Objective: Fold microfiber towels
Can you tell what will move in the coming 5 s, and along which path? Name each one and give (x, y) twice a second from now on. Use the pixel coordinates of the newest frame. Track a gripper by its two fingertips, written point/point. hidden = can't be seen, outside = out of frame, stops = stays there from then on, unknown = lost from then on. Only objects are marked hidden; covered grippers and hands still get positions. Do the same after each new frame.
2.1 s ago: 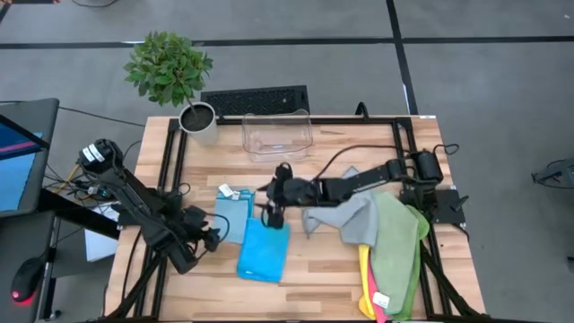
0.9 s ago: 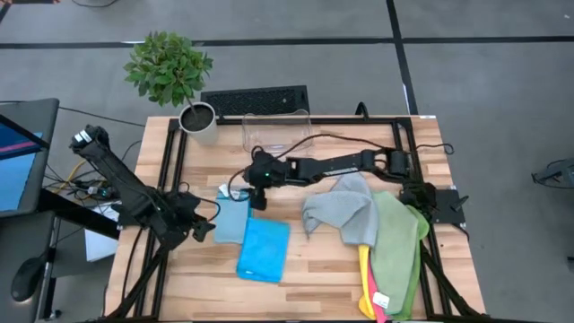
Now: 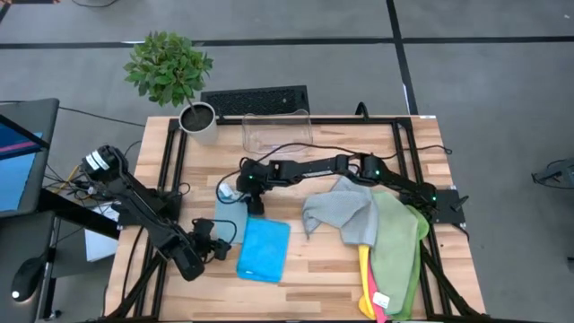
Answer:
light blue folded towel: (231, 219) (230, 214) (229, 201) (230, 199) (231, 199) (238, 203) (247, 215) (257, 243) (263, 245) stops
teal folded towel: (234, 214) (234, 211) (233, 200) (233, 198) (235, 198) (241, 202) (251, 213) (261, 239) (266, 241) stops
robot's left gripper: (221, 244)/(231, 247) (220, 227)/(231, 228) (214, 209)/(226, 211) (219, 209)/(230, 210) (227, 208)/(228, 208) (237, 208)/(237, 208) (255, 219)/(255, 219) (267, 253)/(267, 253) (263, 266)/(267, 267) (248, 267)/(257, 270) (245, 256)/(255, 260)
robot's right gripper: (242, 202)/(241, 190) (247, 199)/(247, 189) (249, 200)/(252, 191) (248, 202)/(251, 193) (250, 199)/(250, 198) (252, 191)/(253, 190) (266, 204)/(266, 203) (274, 230)/(274, 228) (273, 227)/(273, 225) (274, 226)/(274, 224) (269, 225)/(268, 217)

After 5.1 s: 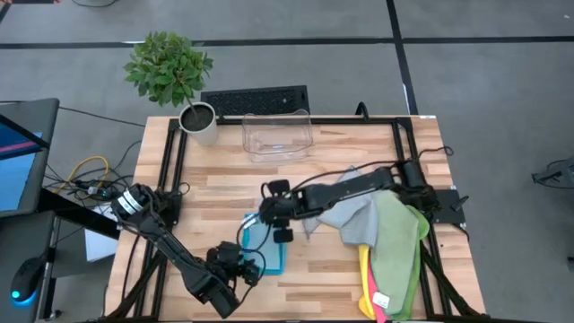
robot's left gripper: (244, 255)/(254, 259) (243, 259)/(252, 264) (248, 262)/(257, 267) (245, 260)/(255, 265) (245, 262)/(255, 267) (245, 258)/(255, 263) (249, 254)/(258, 259) (252, 259)/(252, 259) (252, 266)/(253, 266) (245, 252)/(253, 263) (246, 246)/(257, 257)
robot's right gripper: (269, 219)/(268, 210) (265, 251)/(264, 241) (270, 257)/(270, 250) (271, 257)/(271, 250) (272, 259)/(272, 252) (273, 259)/(272, 252) (273, 259)/(273, 252) stops

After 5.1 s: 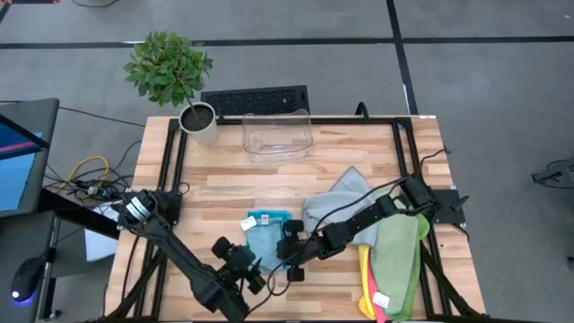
light blue folded towel: (265, 246) (264, 246) (266, 243) (267, 240) (268, 236) (267, 234) (267, 233) (259, 225) (244, 217) (246, 216) (244, 210)
teal folded towel: (268, 240) (267, 240) (270, 238) (270, 234) (271, 231) (271, 229) (271, 229) (262, 221) (246, 213) (248, 211) (246, 205)
bright blue folded towel: (269, 240) (269, 240) (272, 237) (272, 234) (273, 231) (273, 228) (273, 228) (263, 220) (247, 211) (249, 210) (247, 204)
robot's left gripper: (250, 245)/(260, 256) (250, 245)/(260, 254) (252, 242)/(262, 250) (251, 228)/(261, 238) (247, 215)/(256, 222) (250, 208)/(259, 214) (248, 213)/(256, 220) (242, 207)/(248, 216) (238, 204)/(245, 212) (244, 227)/(250, 233) (250, 237)/(250, 237)
robot's right gripper: (277, 256)/(277, 249) (274, 268)/(274, 261) (278, 269)/(279, 262) (276, 238)/(277, 231) (283, 218)/(285, 212) (282, 219)/(283, 212) (292, 247)/(293, 240) (281, 223)/(283, 217) (253, 206)/(255, 200) (286, 195)/(287, 188) (306, 198)/(309, 191)

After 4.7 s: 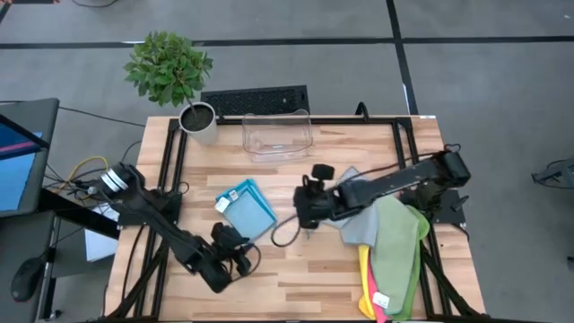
light blue folded towel: (247, 215) (242, 206) (231, 200) stops
teal folded towel: (248, 211) (244, 202) (236, 196) stops
bright blue folded towel: (249, 209) (246, 201) (238, 196) stops
gray towel: (345, 209) (345, 209) (345, 209) (345, 209) (345, 209) (345, 209) (345, 209) (345, 209) (323, 219) (314, 229) (310, 232)
robot's left gripper: (251, 238)/(254, 243) (240, 229)/(240, 229) (218, 217)/(218, 217) (246, 224)/(249, 228) (294, 207)/(299, 219) (301, 207)/(306, 218) (300, 217)/(307, 226) (302, 216)/(303, 219) (264, 242)/(264, 242) (244, 253)/(244, 253) (242, 252)/(242, 252)
robot's right gripper: (300, 193)/(302, 187) (308, 200)/(310, 193) (319, 203)/(321, 197) (354, 227)/(359, 219) (372, 232)/(382, 221) (374, 229)/(383, 220) (375, 233)/(383, 224) (371, 231)/(379, 222) (352, 216)/(358, 205) (309, 192)/(311, 182) (300, 193)/(301, 182)

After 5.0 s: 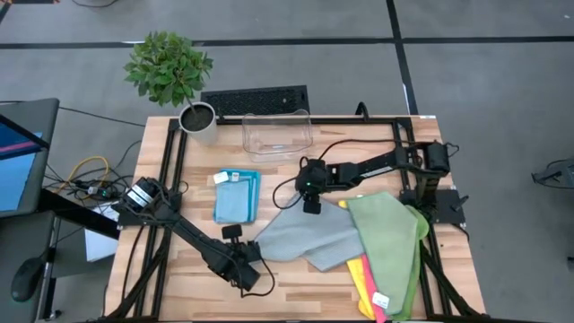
gray towel: (310, 232) (308, 231) (308, 227) (312, 205) (299, 171) (282, 183) (266, 195) (266, 195) (267, 195) (272, 203) (284, 214)
robot's left gripper: (242, 252)/(242, 252) (233, 240)/(233, 240) (239, 229)/(239, 229) (247, 186)/(247, 186) (242, 150)/(242, 150) (246, 200)/(246, 200) (241, 212)/(241, 212) (240, 211)/(240, 211) (239, 211)/(239, 211) (236, 222)/(236, 222) (234, 251)/(234, 251)
robot's right gripper: (301, 193)/(302, 183) (304, 191)/(304, 190) (341, 186)/(341, 186) (368, 163)/(368, 163) (375, 139)/(375, 139) (351, 197)/(353, 194) (300, 228)/(303, 213) (277, 240)/(274, 227) (282, 226)/(281, 222) (303, 221)/(303, 221) (342, 245)/(342, 245)

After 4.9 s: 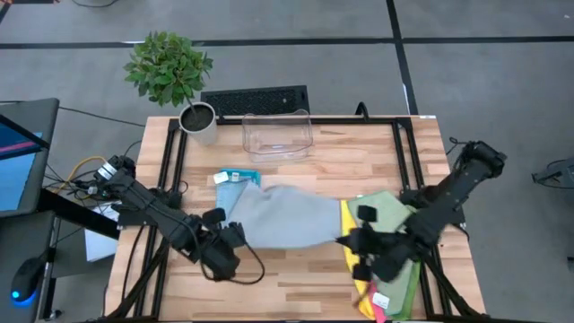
gray towel: (283, 218) (288, 202) (294, 186) (296, 184) (290, 201) (287, 234) (287, 244) (289, 237) stops
robot's left gripper: (233, 245)/(233, 245) (235, 242)/(235, 242) (238, 174)/(238, 174) (236, 139)/(236, 139) (236, 200)/(236, 200) (240, 269)/(240, 269) (236, 278)/(236, 278) (246, 231)/(246, 231) (245, 226)/(245, 226) (248, 222)/(248, 223) (248, 209)/(249, 217)
robot's right gripper: (335, 239)/(335, 239) (345, 232)/(345, 231) (347, 165)/(348, 164) (359, 146)/(360, 146) (345, 209)/(345, 209) (340, 276)/(340, 276) (345, 269)/(345, 268) (344, 236)/(344, 236) (342, 231)/(342, 230) (340, 230)/(341, 228) (342, 224)/(346, 216)

